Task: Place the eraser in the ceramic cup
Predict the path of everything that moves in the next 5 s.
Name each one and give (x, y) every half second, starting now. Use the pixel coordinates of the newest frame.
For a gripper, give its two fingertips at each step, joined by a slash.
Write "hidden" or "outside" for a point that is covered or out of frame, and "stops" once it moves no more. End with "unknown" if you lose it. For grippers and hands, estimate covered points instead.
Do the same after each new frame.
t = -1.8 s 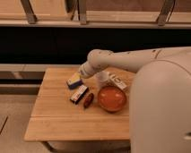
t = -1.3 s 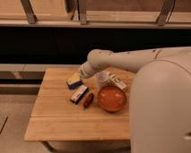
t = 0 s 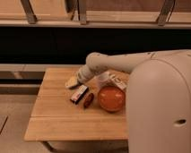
black and white eraser: (79, 94) (79, 94) (79, 94) (79, 94) (79, 94) (79, 94) (79, 94) (79, 95) (75, 96) (75, 96) (76, 91)
robot's right gripper: (67, 86)/(83, 79) (68, 89)/(84, 83) (69, 87)/(86, 85) (68, 89)/(85, 86) (66, 93)/(82, 91) (69, 90)/(86, 89) (74, 89)/(91, 90) (70, 90)/(85, 92) (72, 93)/(79, 93) (76, 93)/(77, 93) (75, 91)/(76, 91)

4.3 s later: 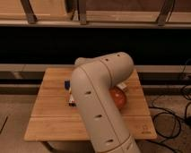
black and white eraser: (74, 96) (75, 96) (77, 84) (82, 71) (94, 56) (93, 57) (94, 57) (100, 61) (101, 64) (101, 66) (101, 66)
robot's right gripper: (75, 93)/(77, 93) (76, 93)/(77, 93) (73, 84)/(74, 84) (78, 67)/(80, 67) (92, 50)/(93, 49) (91, 51)/(93, 50) (93, 52)/(94, 51) (100, 56)/(101, 56) (100, 59)/(102, 59) (102, 60)/(103, 60) (102, 60)/(103, 60)

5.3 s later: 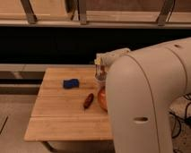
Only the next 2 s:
black and white eraser: (100, 66) (101, 67) (101, 67) (103, 67) (101, 81)
robot's right gripper: (101, 60)/(102, 60) (102, 61)/(103, 61) (97, 62)/(107, 60) (94, 63)/(111, 59) (94, 63)/(111, 59)

